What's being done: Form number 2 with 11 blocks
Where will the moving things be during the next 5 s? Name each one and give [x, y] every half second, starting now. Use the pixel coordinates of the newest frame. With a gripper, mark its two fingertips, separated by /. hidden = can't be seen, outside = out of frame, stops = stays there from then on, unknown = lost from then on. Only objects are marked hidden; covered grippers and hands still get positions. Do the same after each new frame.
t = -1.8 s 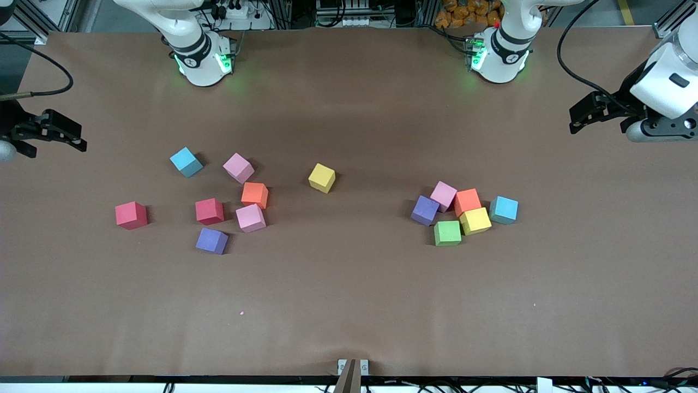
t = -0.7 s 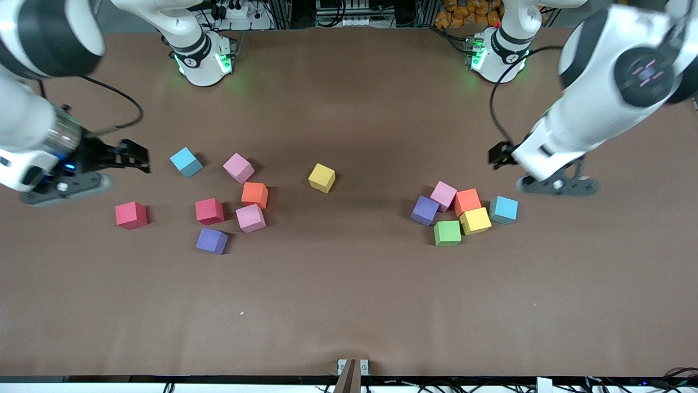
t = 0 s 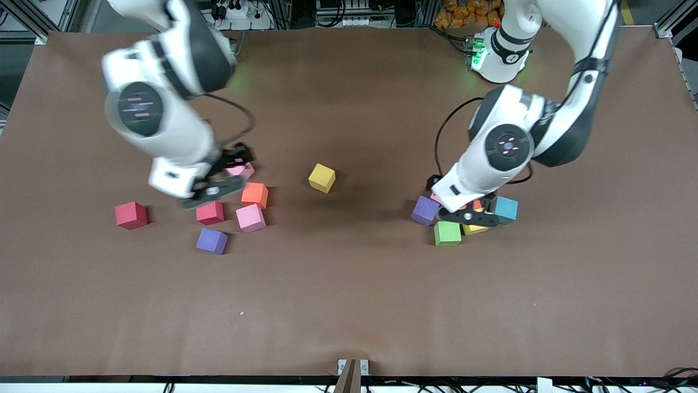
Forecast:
yellow block: [322, 178] [322, 178] [322, 178] [322, 178] [322, 179] [323, 180] [322, 180] [322, 180] [313, 182] [290, 185] [268, 187]
purple block: [425, 211] [425, 211] [425, 211] [425, 211] [425, 211] [427, 210] [410, 190] [388, 163] [374, 146] [364, 135] [355, 127]
robot's left gripper: [436, 193]/[470, 198] [412, 195]/[443, 202] [413, 201]/[442, 210] [410, 204]/[439, 214] [408, 205]/[436, 214] [410, 204]/[435, 212] [399, 189]/[417, 192] [371, 161]/[388, 161] [359, 140]/[376, 138] [348, 129]/[364, 127] [346, 126]/[362, 125]
robot's right gripper: [208, 180]/[244, 166] [264, 177]/[296, 168] [275, 170]/[305, 171] [296, 167]/[322, 178] [303, 171]/[326, 185] [305, 171]/[328, 186] [307, 173]/[330, 188] [311, 169]/[334, 182] [311, 176]/[326, 182] [285, 185]/[301, 190] [260, 184]/[277, 185]

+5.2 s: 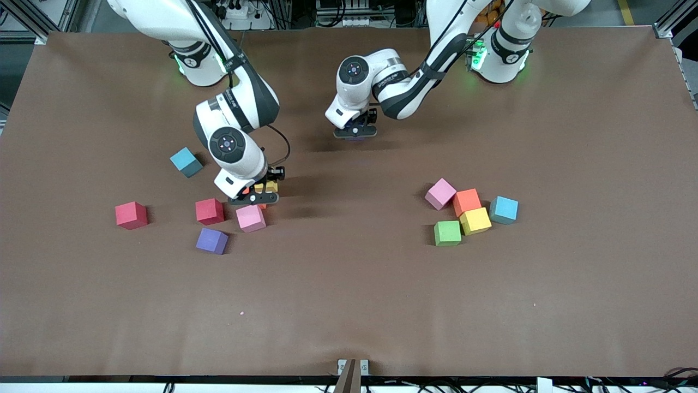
yellow block: [265, 184] [274, 166] [301, 144] [318, 133] [324, 131] [328, 129] [331, 128] stops
pink block: [441, 193] [441, 193] [441, 193] [441, 193] [440, 194] [439, 196] [436, 194] [415, 178] [396, 159] [385, 147] [379, 138]
robot's left gripper: [342, 126]/[363, 125] [349, 141]/[376, 137] [398, 180]/[425, 169] [430, 197]/[452, 179] [429, 200]/[450, 182] [430, 201]/[451, 184] [433, 199]/[445, 186] [409, 181]/[418, 167] [393, 164]/[397, 148] [384, 153]/[385, 137] [378, 144]/[376, 128]
robot's right gripper: [257, 181]/[274, 180] [255, 175]/[271, 167] [298, 148]/[308, 135] [316, 144]/[318, 130] [323, 133]/[323, 120] [328, 138]/[327, 125] [329, 137]/[329, 123] [334, 135]/[334, 122] [331, 138]/[331, 115] [317, 136]/[320, 111] [277, 170]/[291, 145]

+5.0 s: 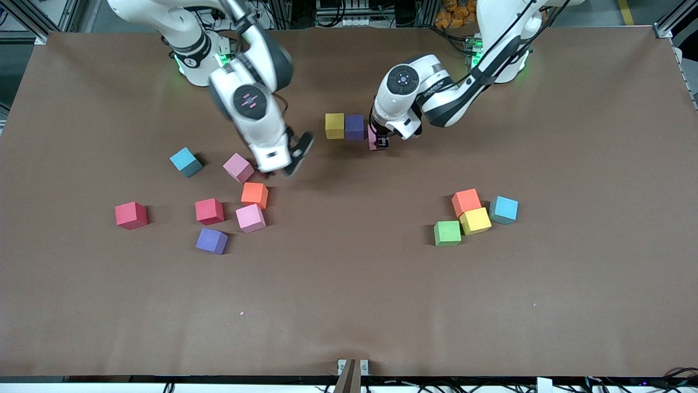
orange block: [254, 195] [254, 195] [254, 195] [254, 196] [254, 198] [262, 196] [291, 189] [317, 177] [346, 164] [360, 154] [369, 149]
robot's left gripper: [377, 144]/[376, 128] [373, 137]/[374, 121] [374, 136]/[374, 120] [370, 134]/[371, 119] [370, 137]/[371, 114] [367, 149]/[367, 124] [364, 162]/[362, 136] [387, 188]/[391, 160] [441, 207]/[459, 184] [465, 201]/[492, 192] [465, 202]/[493, 194]
robot's right gripper: [273, 172]/[287, 147] [248, 177]/[275, 164] [231, 191]/[261, 190] [239, 195]/[267, 196] [241, 195]/[268, 196] [250, 193]/[267, 194] [287, 179]/[304, 182] [308, 170]/[325, 173] [339, 160]/[356, 161] [353, 150]/[370, 149] [357, 149]/[373, 148]

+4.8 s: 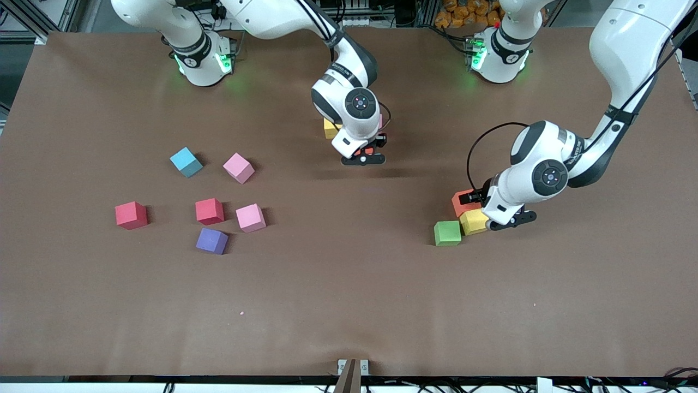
orange block: [467, 202] [467, 202] [467, 202] [465, 201] [455, 199] [438, 194] [427, 190] [415, 186] [398, 180] [382, 173] [377, 167]
robot's left gripper: [465, 200]/[492, 193] [463, 203]/[491, 196] [455, 203]/[482, 197] [459, 208]/[485, 203] [446, 205]/[463, 200] [432, 200]/[449, 195] [420, 196]/[437, 191] [408, 194]/[425, 189] [388, 186]/[405, 182] [376, 180]/[393, 176] [372, 172]/[389, 170]
robot's right gripper: [355, 149]/[371, 148] [358, 149]/[374, 148] [361, 144]/[377, 143] [362, 143]/[378, 143] [363, 143]/[379, 142] [364, 141]/[380, 140] [360, 141]/[386, 140] [351, 144]/[379, 146] [308, 176]/[338, 176] [260, 207]/[290, 202] [243, 221]/[272, 212]

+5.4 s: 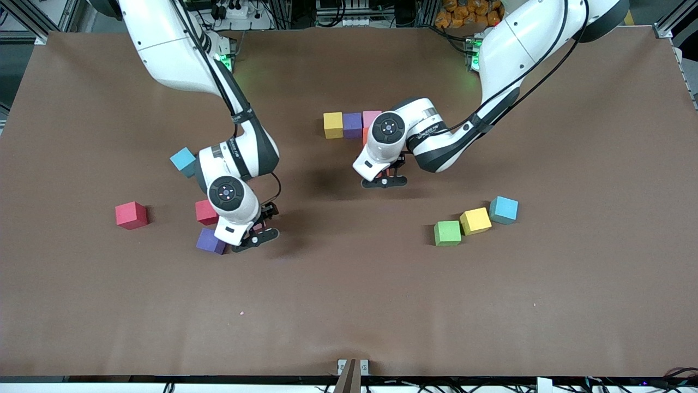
pink block: [251, 217] [251, 217] [252, 217] [254, 217] [252, 217] [250, 217] [250, 217] [250, 217] [257, 212] [278, 198] [305, 182]
robot's left gripper: [370, 169]/[387, 167] [370, 168]/[386, 166] [368, 165]/[384, 164] [366, 164]/[383, 163] [364, 162]/[381, 161] [360, 166]/[387, 164] [385, 183]/[414, 176] [408, 210]/[437, 201] [432, 239]/[463, 234] [441, 246]/[472, 243] [430, 240]/[460, 238]
robot's right gripper: [240, 228]/[268, 217] [236, 230]/[264, 218] [245, 227]/[272, 213] [244, 227]/[270, 211] [237, 227]/[263, 211] [233, 227]/[259, 213] [232, 223]/[259, 211] [235, 223]/[262, 212] [244, 221]/[262, 213] [287, 203]/[301, 190] [323, 175]/[327, 159]

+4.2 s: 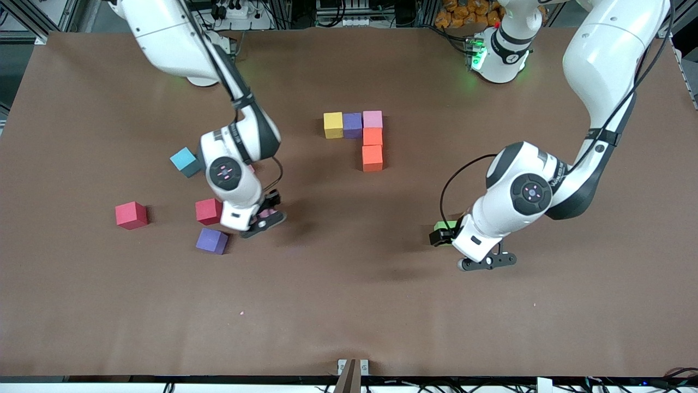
pink block: [261, 209] [288, 192] [315, 176] [340, 162] [347, 164] [352, 160] stops
green block: [447, 233] [447, 233] [447, 233] [447, 233] [447, 233] [447, 233] [447, 234] [441, 228] [428, 216] [400, 194] [352, 164]
robot's left gripper: [437, 244]/[468, 240] [440, 245]/[471, 242] [433, 241]/[462, 239] [437, 241]/[467, 240] [432, 234]/[460, 234] [436, 231]/[454, 231] [437, 236]/[456, 233] [429, 228]/[448, 221] [418, 217]/[434, 205] [390, 196]/[401, 179] [346, 169]/[349, 150]
robot's right gripper: [255, 218]/[272, 208] [305, 193]/[316, 178] [326, 170]/[328, 154] [339, 168]/[340, 152] [347, 170]/[348, 155] [353, 165]/[353, 150] [353, 164]/[354, 149] [350, 170]/[352, 146] [323, 179]/[330, 152] [244, 227]/[263, 202] [210, 229]/[232, 207]

